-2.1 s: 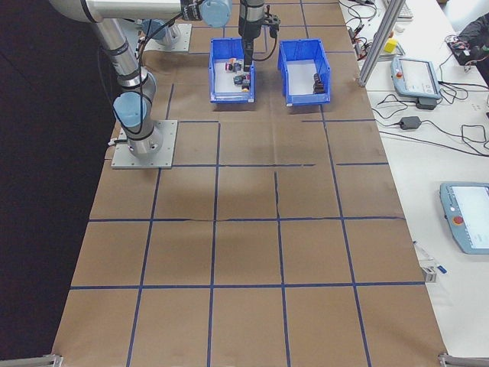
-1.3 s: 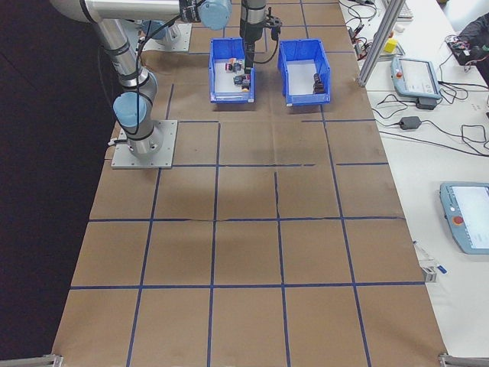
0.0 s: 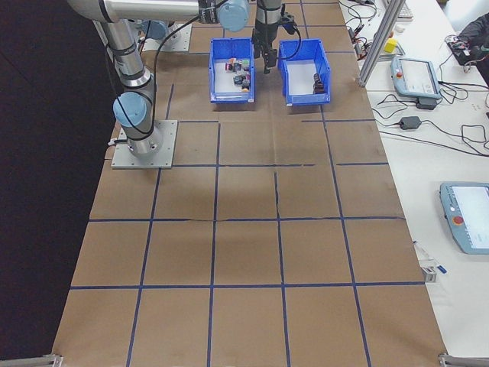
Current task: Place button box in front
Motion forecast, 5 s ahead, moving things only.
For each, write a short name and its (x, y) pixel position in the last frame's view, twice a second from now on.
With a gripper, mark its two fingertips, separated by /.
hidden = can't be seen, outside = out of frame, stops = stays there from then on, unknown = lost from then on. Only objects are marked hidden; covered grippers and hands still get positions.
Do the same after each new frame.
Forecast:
blue bin with colored buttons: (231, 70) (231, 70) (231, 70) (231, 70) (231, 70) (231, 70) (231, 70) (233, 66) (235, 60) (235, 54) (239, 47)
left gripper: outside outside (203, 36)/(224, 36) (202, 41)/(222, 41) (200, 48)/(220, 48) (201, 52)/(219, 51) (202, 56)/(218, 55) (206, 52)/(218, 52) (212, 47)/(219, 47) (214, 42)/(218, 42) (217, 35)/(222, 35)
right gripper: (267, 73)/(257, 59) (283, 67)/(267, 56) (299, 62)/(277, 54) (303, 55)/(280, 51) (303, 48)/(281, 48) (301, 53)/(281, 53) (300, 57)/(280, 57) (297, 60)/(280, 60) (294, 63)/(280, 63) (292, 63)/(284, 63) (295, 68)/(290, 68)

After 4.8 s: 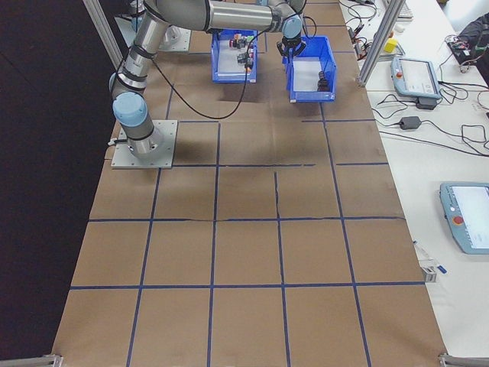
blue bin with colored buttons: (235, 50) (244, 43) (254, 36) (266, 37) (281, 48) (296, 58) (304, 67) (302, 71) stops
blue bin with dark cylinders: (309, 69) (316, 82) (323, 96) (320, 106) (305, 111) (291, 115) (279, 119) (269, 118) (258, 106) (248, 95) (240, 85)
left gripper: (213, 38)/(218, 38) (222, 30)/(227, 30) (231, 22)/(236, 22) (243, 24)/(248, 24) (259, 34)/(263, 34) (274, 45)/(279, 45) (281, 53)/(290, 53) (277, 54)/(294, 54) outside outside outside
right gripper: (292, 62)/(287, 62) (298, 75)/(293, 75) (303, 87)/(299, 87) (300, 96)/(295, 96) (285, 100)/(281, 100) (271, 104)/(266, 104) (258, 107)/(254, 107) (249, 104)/(245, 104) (239, 94)/(235, 94) (229, 84)/(225, 84) (222, 75)/(217, 75)

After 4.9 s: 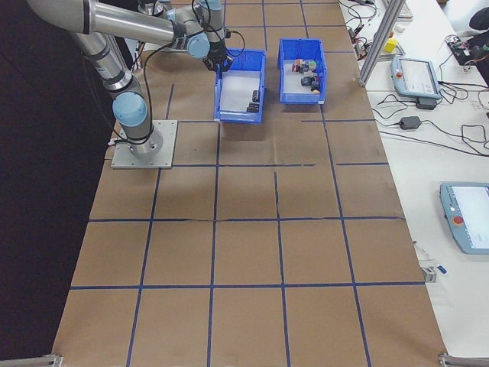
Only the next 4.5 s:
right gripper: (221, 76)/(217, 76) (227, 71)/(218, 72) (233, 67)/(218, 68) (239, 63)/(219, 65) (250, 67)/(231, 66) (261, 71)/(244, 68) (267, 74)/(253, 67) (264, 75)/(254, 63) (255, 75)/(252, 63) (248, 76)/(250, 63)

